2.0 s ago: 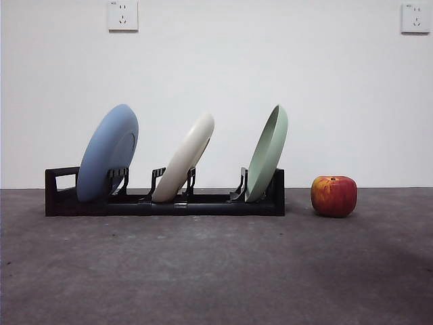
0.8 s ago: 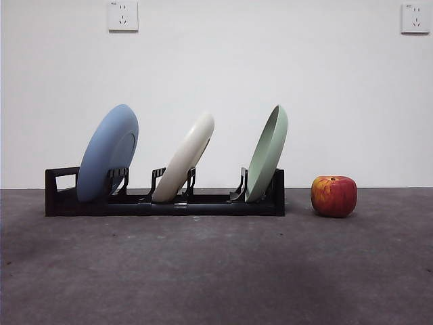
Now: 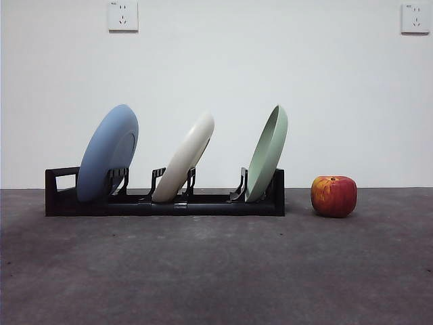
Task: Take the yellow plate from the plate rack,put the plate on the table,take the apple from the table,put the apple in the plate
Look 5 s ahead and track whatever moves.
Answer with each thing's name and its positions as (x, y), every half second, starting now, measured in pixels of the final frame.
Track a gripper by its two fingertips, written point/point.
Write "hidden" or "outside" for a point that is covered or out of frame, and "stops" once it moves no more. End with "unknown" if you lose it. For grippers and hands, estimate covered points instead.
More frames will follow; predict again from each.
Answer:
pale yellow plate: (183, 158) (183, 158) (183, 158) (183, 158) (183, 158) (183, 158) (185, 152) (180, 96) (167, 50) (168, 166) (173, 241)
left gripper: outside outside outside (170, 97)/(206, 90) (177, 128)/(212, 125) (194, 141)/(212, 141) (199, 131)/(206, 131) (191, 64)/(198, 64) (181, 11)/(186, 16) (183, 163)/(186, 173) (178, 258)/(180, 275)

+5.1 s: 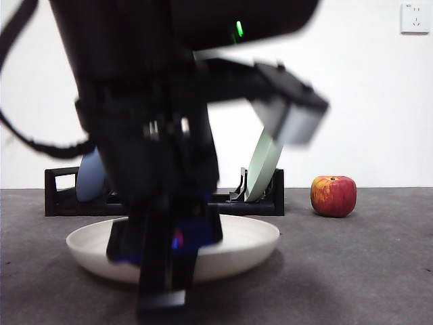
pale yellow plate: (173, 248) (181, 255) stops
red apple: (334, 196) (334, 196) (334, 196) (334, 196) (334, 196) (334, 196) (336, 175) (342, 118) (219, 95) (192, 214) (190, 225)
left gripper: (177, 268)/(179, 286) (204, 255)/(207, 282) (238, 193)/(249, 207) outside outside outside outside outside outside outside outside
right gripper: outside outside outside (371, 38)/(420, 53) (317, 131)/(364, 144) (306, 179)/(353, 184) (313, 170)/(358, 173) (320, 112)/(365, 115) (196, 83)/(248, 95) (163, 210)/(221, 199) (159, 224)/(222, 209)

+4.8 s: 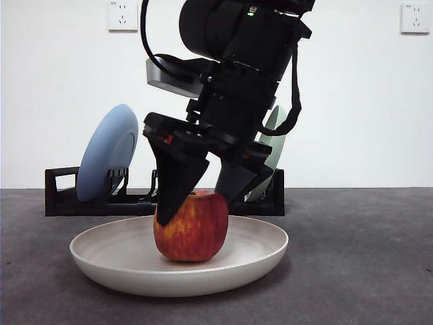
right gripper: (162, 225)/(220, 209) (155, 222)/(225, 209) (219, 89)/(285, 115) (319, 10)/(380, 32) outside outside outside outside outside outside outside

